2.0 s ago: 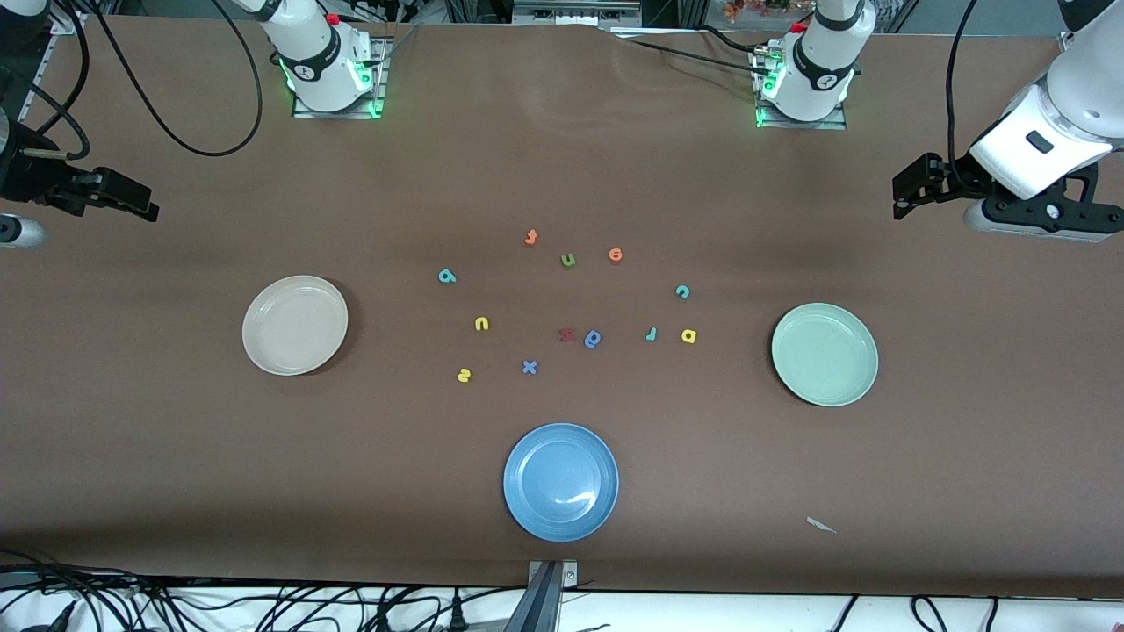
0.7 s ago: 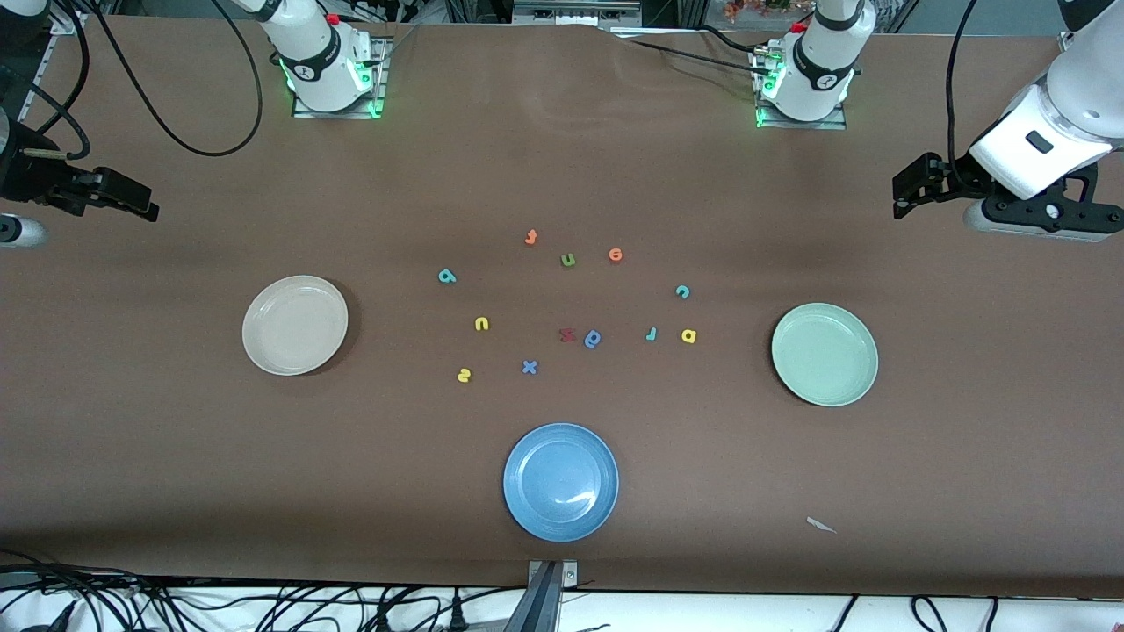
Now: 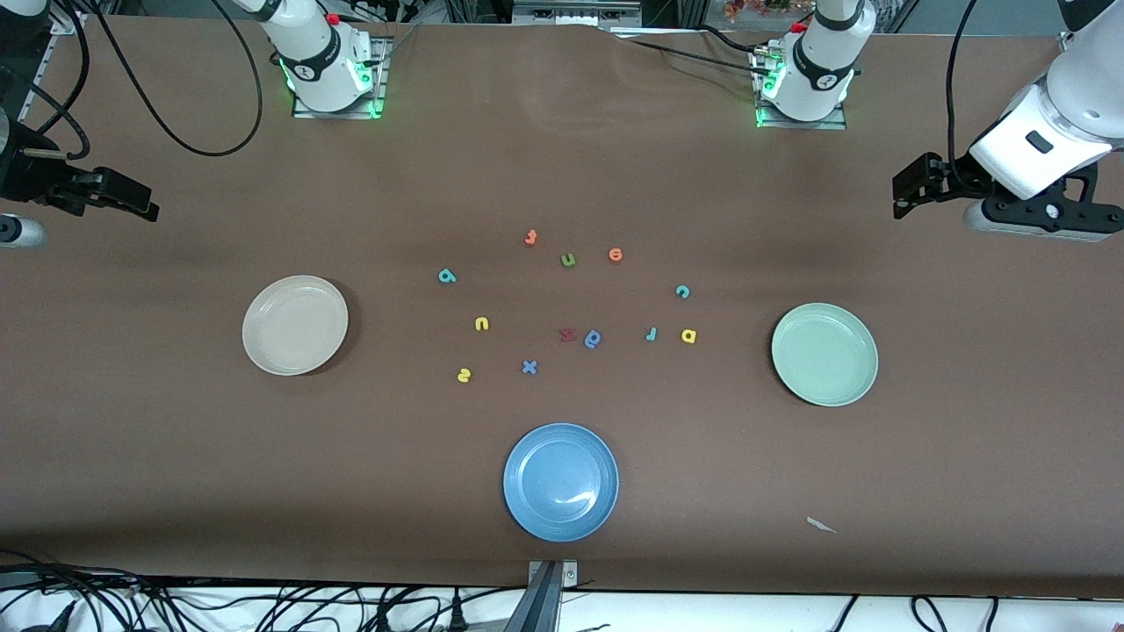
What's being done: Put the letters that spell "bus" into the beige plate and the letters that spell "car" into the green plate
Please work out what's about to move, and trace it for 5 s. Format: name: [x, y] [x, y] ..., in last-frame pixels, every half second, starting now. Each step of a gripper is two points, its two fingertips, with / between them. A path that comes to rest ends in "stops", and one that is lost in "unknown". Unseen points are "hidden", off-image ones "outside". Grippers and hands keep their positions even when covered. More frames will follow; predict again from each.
robot's left gripper: [898, 212]/[968, 220] [898, 212]/[968, 220] [899, 212]/[969, 220] [899, 211]/[970, 219] [899, 211]/[970, 219] [899, 211]/[970, 219] [899, 211]/[970, 219] [899, 211]/[970, 219] [898, 210]/[968, 219] [834, 228]/[897, 242] [704, 302]/[754, 322]
robot's right gripper: [88, 210]/[154, 215] [88, 210]/[154, 215] [88, 210]/[154, 215] [88, 210]/[154, 215] [88, 210]/[154, 215] [88, 210]/[154, 215] [88, 210]/[154, 215] [98, 210]/[164, 215] [113, 218]/[178, 222] [195, 253]/[258, 254] [306, 300]/[360, 298]

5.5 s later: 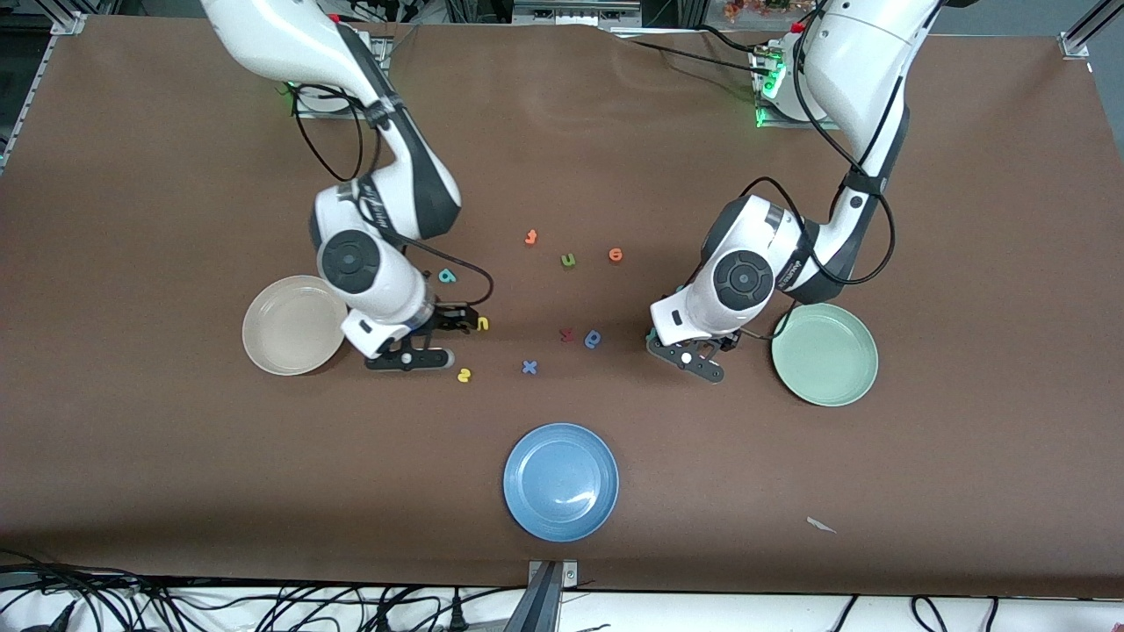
yellow letter u: [481, 323] hidden hidden hidden hidden hidden hidden hidden [320, 330] [309, 322] hidden
robot's left gripper: [668, 320]/[705, 339] [669, 325]/[704, 342] [680, 332]/[699, 341] [693, 335]/[706, 341] [805, 355]/[819, 363] [794, 348]/[821, 365] [733, 336]/[774, 364] [656, 315]/[699, 333] [635, 328]/[664, 339] [634, 330]/[661, 340] [647, 336]/[655, 339]
robot's right gripper: [414, 332]/[463, 330] [448, 332]/[493, 332] [448, 327]/[492, 326] [452, 322]/[495, 320] [457, 321]/[494, 320] [467, 322]/[491, 321] [474, 323]/[486, 322] [444, 329]/[456, 328] [329, 335]/[342, 333] [289, 318]/[314, 313] [308, 307]/[354, 296]

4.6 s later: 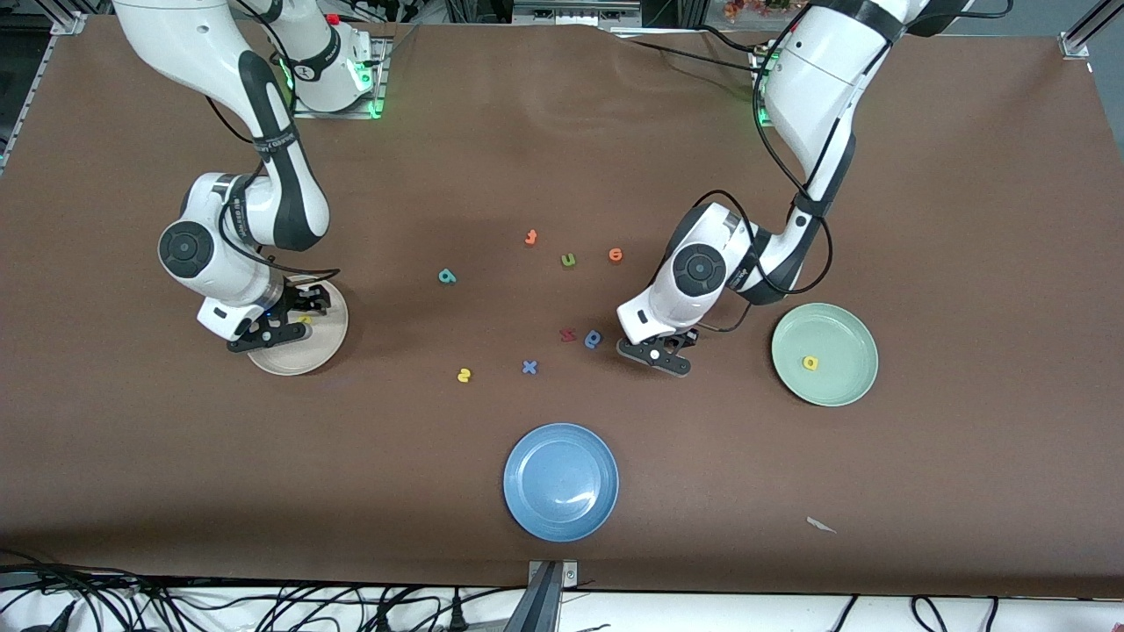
robot's left gripper: [638, 332]/[660, 340] [648, 336]/[655, 339] [699, 340]/[707, 343] [791, 355]/[798, 358] [773, 345]/[806, 360] [696, 318]/[740, 333] [671, 293]/[714, 306] [674, 288]/[704, 299] [667, 284]/[693, 293] [674, 288]/[686, 292] [705, 293]/[718, 297]
robot's right gripper: [287, 318]/[320, 311] [337, 301]/[382, 290] [414, 280]/[456, 262] [414, 287]/[455, 270] [424, 287]/[458, 272] [434, 283]/[458, 273] [438, 282]/[454, 276] [441, 282]/[453, 277] [402, 296]/[415, 291] [291, 304]/[305, 300] [267, 309]/[306, 298]

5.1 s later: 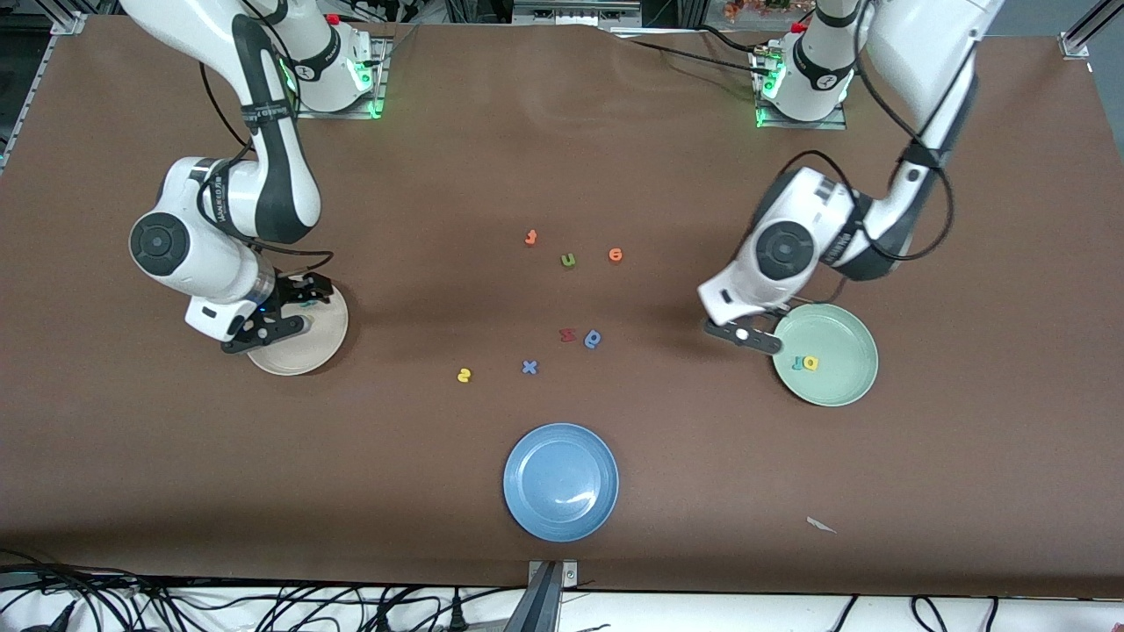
yellow letter s: [464, 376] [464, 376] [464, 376] [464, 376] hidden [464, 376] [464, 376] hidden hidden [314, 326] [303, 317]
robot's left gripper: [731, 303]/[745, 308] [800, 330]/[813, 335] [791, 331]/[821, 343] [801, 322]/[852, 341] [852, 280]/[915, 298] [900, 256]/[973, 272] [909, 223]/[979, 233] [918, 226]/[990, 234] [918, 216]/[988, 223] stops
robot's right gripper: [276, 314]/[323, 299] [344, 337]/[394, 325] [402, 351]/[449, 359] [433, 365]/[478, 380] [436, 367]/[478, 382] [446, 366]/[477, 377] [457, 371]/[468, 375] [448, 368]/[458, 371] [360, 348]/[372, 349] [299, 319]/[309, 318] [283, 312]/[318, 307]

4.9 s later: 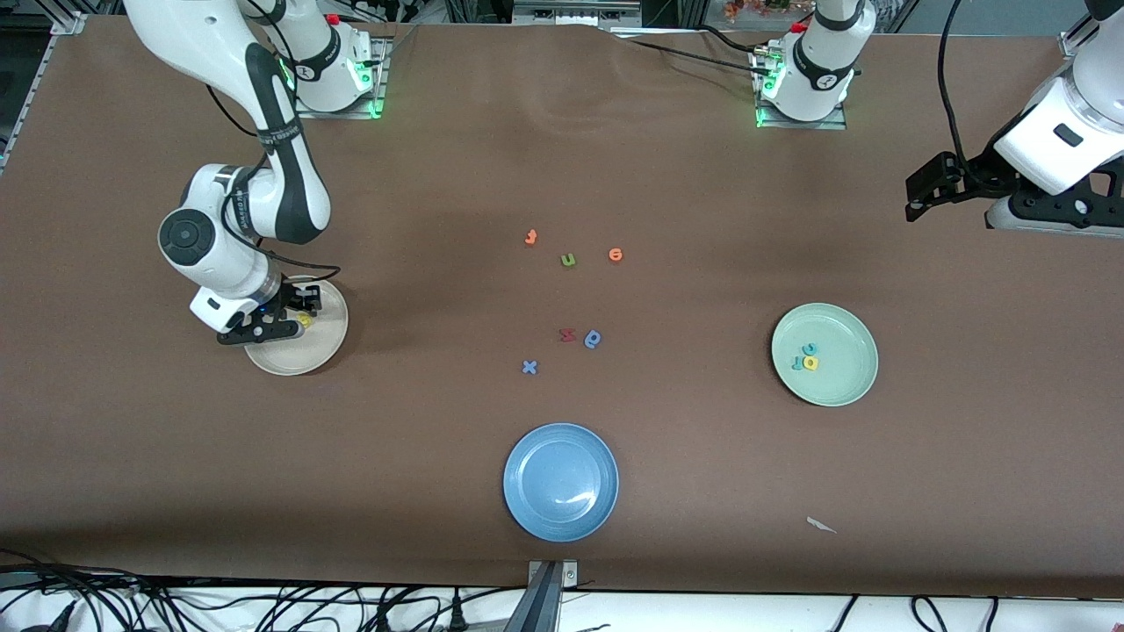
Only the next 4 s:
robot's right gripper: [286, 315]/[311, 312] [282, 304]/[330, 303] [292, 295]/[342, 296] [188, 248]/[248, 249] [123, 214]/[194, 217] [104, 205]/[176, 209] [94, 204]/[164, 207] stops

